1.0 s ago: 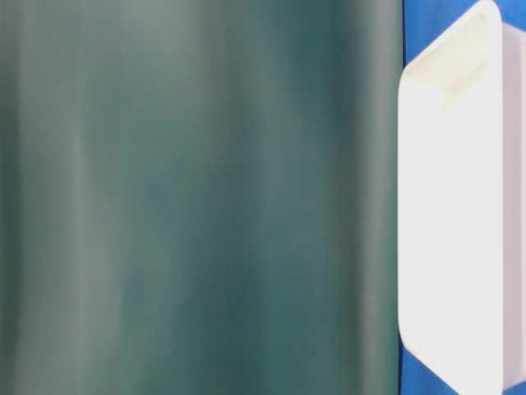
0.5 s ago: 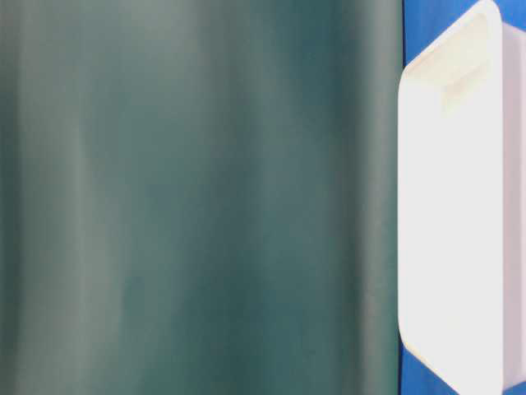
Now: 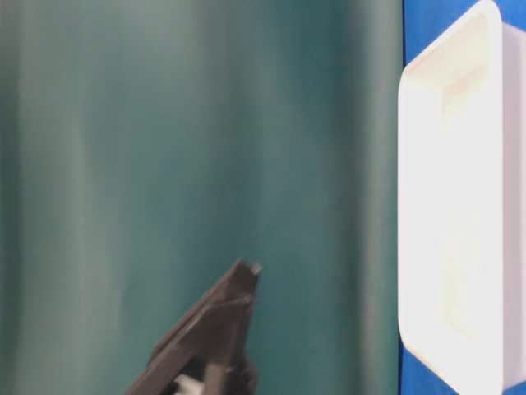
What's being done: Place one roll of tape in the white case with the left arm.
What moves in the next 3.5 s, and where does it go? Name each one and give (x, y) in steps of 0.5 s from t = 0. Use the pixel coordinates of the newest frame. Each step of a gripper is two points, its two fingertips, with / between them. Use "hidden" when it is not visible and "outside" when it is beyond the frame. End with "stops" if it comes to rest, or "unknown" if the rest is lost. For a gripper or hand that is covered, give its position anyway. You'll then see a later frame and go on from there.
red tape roll: hidden hidden hidden hidden hidden (387, 227) (421, 223) (455, 219)
black robot gripper: (258, 269)/(242, 261) outside outside outside outside (406, 221)/(400, 228) (391, 220)/(386, 225) (376, 219)/(372, 223)

